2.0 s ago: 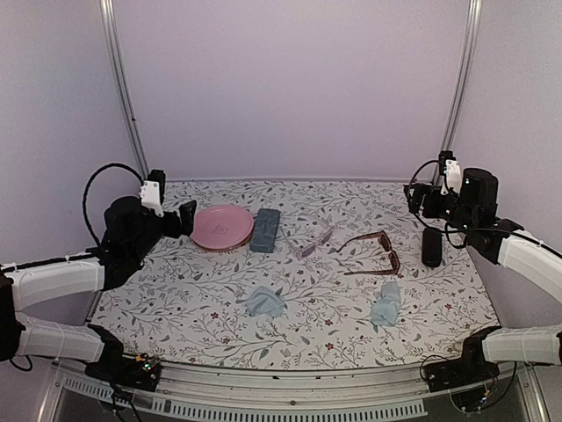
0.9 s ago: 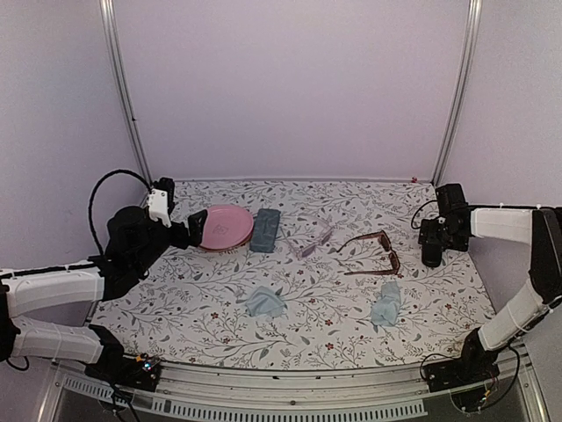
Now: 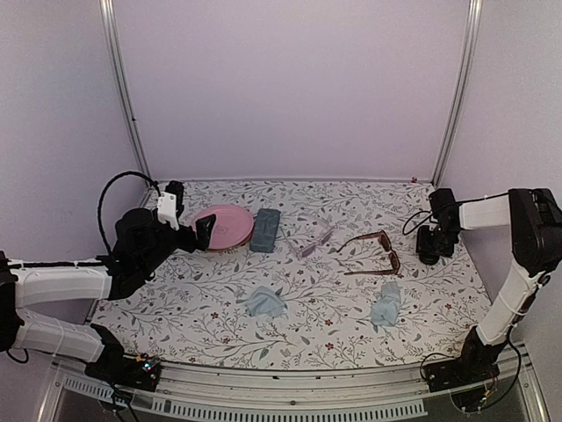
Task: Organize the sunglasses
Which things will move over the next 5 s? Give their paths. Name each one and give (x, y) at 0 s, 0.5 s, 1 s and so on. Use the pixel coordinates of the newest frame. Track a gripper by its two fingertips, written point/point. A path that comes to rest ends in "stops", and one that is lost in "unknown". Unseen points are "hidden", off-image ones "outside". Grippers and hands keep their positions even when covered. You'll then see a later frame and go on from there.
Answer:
black glasses case with tan lining: (429, 245) (395, 200) (314, 206) (284, 234) (280, 236) (281, 236) (285, 245) (286, 249) (286, 256) (281, 266) (263, 254)
robot's left gripper: (184, 208)/(215, 218) (207, 209)/(233, 226) (241, 219)/(254, 248) (266, 218)/(271, 249) (277, 221)/(278, 246) (278, 227)/(278, 246) (281, 235)/(281, 254) (281, 240)/(280, 261) (278, 249)/(275, 274) (270, 260)/(266, 284) (252, 254)/(253, 274)
robot's right gripper: (420, 248)/(438, 251) (387, 208)/(404, 207) (318, 225)/(323, 213) (293, 255)/(293, 239) (290, 258)/(290, 241) (289, 257)/(289, 240) (286, 255)/(288, 239) (293, 252)/(291, 241) (301, 245)/(293, 244) (306, 236)/(301, 237) (317, 221)/(320, 218)

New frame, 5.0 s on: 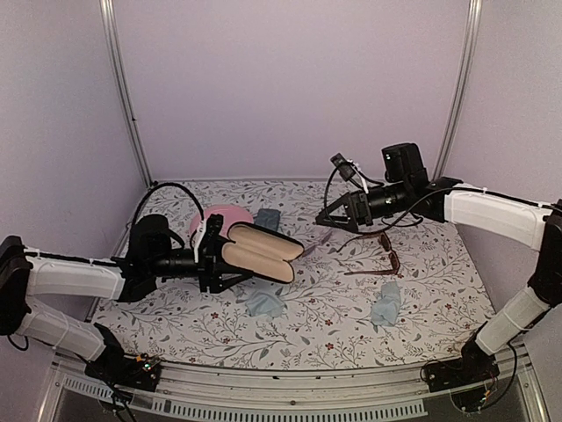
black glasses case with tan lining: (262, 252) (264, 257) (266, 262) (269, 263) (275, 252) (271, 250) (250, 265) (249, 260) stops
robot's left gripper: (249, 253)/(251, 273) (248, 255)/(250, 272) (253, 266)/(253, 283) (257, 268)/(257, 283) (252, 265)/(253, 288) (202, 231)/(221, 248) (178, 229)/(202, 240) (177, 233)/(202, 243) (180, 240)/(205, 250) (203, 266)/(223, 277) (210, 276)/(231, 288)
robot's right gripper: (316, 223)/(320, 217) (281, 256)/(289, 237) (281, 257)/(284, 248) (287, 253)/(288, 249) (304, 242)/(306, 239) (282, 239)/(283, 236) (259, 250)/(259, 247) (256, 243)/(257, 237) (262, 250)/(265, 230) (278, 273)/(290, 255) (281, 300)/(289, 292)

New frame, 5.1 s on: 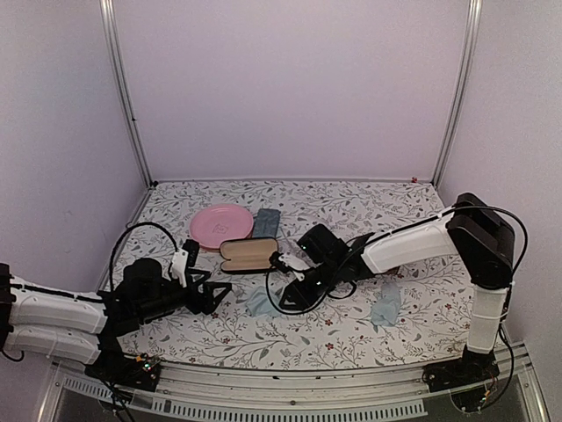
light blue cleaning cloth: (264, 302) (264, 301) (265, 300) (276, 296) (283, 296) (283, 294) (283, 291) (284, 290) stops
robot's left gripper: (210, 275)/(231, 287) (211, 276)/(232, 288) (220, 284)/(239, 299) (244, 294)/(258, 317) (258, 301)/(271, 326) (272, 301)/(280, 319) (264, 295)/(272, 311) (259, 293)/(268, 308) (262, 293)/(270, 308) (275, 295)/(281, 307) (278, 298)/(282, 306)
robot's right gripper: (281, 306)/(288, 300) (279, 306)/(283, 302) (279, 303)/(279, 303) (278, 283)/(279, 282) (313, 287)/(315, 286) (315, 288)/(326, 284) (302, 296)/(311, 291) (301, 301)/(310, 296) (305, 300)/(308, 298) (308, 300)/(309, 300) (309, 297)/(310, 297)

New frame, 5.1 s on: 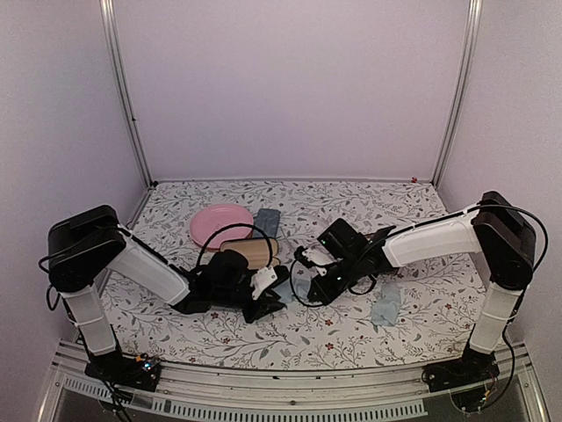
light blue cleaning cloth: (288, 290) (290, 290) (291, 290) (289, 279) (287, 268) (291, 297) (296, 329) (305, 327) (313, 319) stops
robot's left gripper: (278, 299)/(282, 306) (281, 300)/(282, 301) (283, 286)/(283, 286) (278, 266)/(278, 266) (271, 249)/(271, 249) (263, 290)/(263, 290) (263, 313)/(263, 313) (263, 301)/(263, 301) (282, 299)/(288, 307) (288, 307)/(297, 321) (290, 323)/(297, 337)
robot's right gripper: (309, 298)/(310, 298) (310, 297)/(310, 297) (308, 287)/(309, 286) (313, 275)/(313, 274) (314, 266)/(314, 265) (314, 302)/(314, 302) (315, 326)/(316, 326) (319, 309)/(320, 308) (329, 293)/(337, 290) (333, 309)/(346, 302) (329, 331)/(340, 325)

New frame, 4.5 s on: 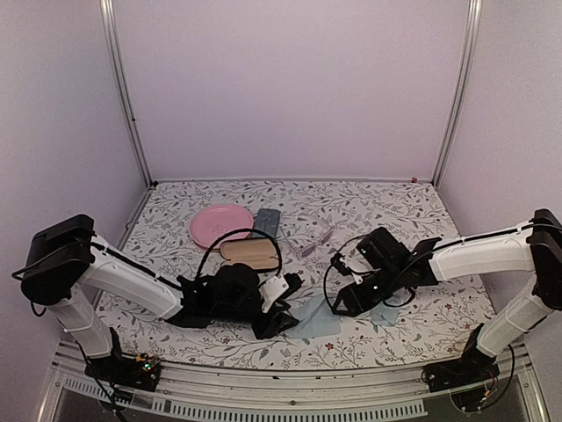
light blue cleaning cloth: (313, 319) (313, 319) (312, 318) (312, 316) (311, 312) (310, 307) (309, 301) (306, 309) (306, 320) (308, 312) (308, 307)
robot's left gripper: (289, 308)/(297, 323) (290, 324)/(296, 338) (287, 331)/(292, 341) (289, 334)/(289, 334) (294, 295)/(294, 295) (285, 272)/(285, 272) (281, 288)/(281, 288) (282, 300)/(282, 300) (280, 307)/(280, 307) (282, 290)/(282, 290) (285, 290)/(285, 290)
robot's right gripper: (333, 312)/(346, 305) (328, 332)/(339, 325) (325, 332)/(333, 327) (330, 330)/(332, 329) (320, 291)/(321, 291) (323, 270)/(324, 270) (327, 287)/(328, 287) (325, 304)/(325, 303) (327, 314)/(328, 314) (327, 296)/(327, 296) (328, 293)/(329, 293)

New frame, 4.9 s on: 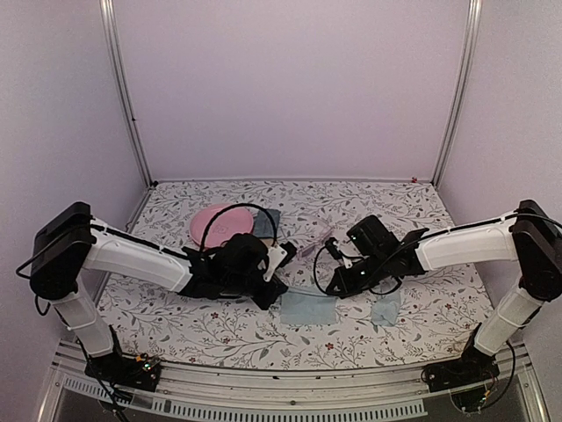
robot's left gripper: (285, 288)/(285, 288) (286, 302)/(286, 302) (284, 308)/(284, 308) (283, 313)/(283, 313) (283, 317)/(283, 317) (279, 317)/(282, 321) (281, 305)/(291, 315) (280, 296)/(288, 304) stops
robot's right gripper: (328, 292)/(329, 291) (331, 304)/(332, 304) (329, 310)/(331, 309) (328, 314)/(330, 314) (329, 317)/(330, 316) (328, 320)/(334, 318) (333, 312)/(342, 309) (333, 306)/(341, 304) (328, 303)/(335, 302) (331, 301)/(333, 301) (333, 299)/(334, 299)

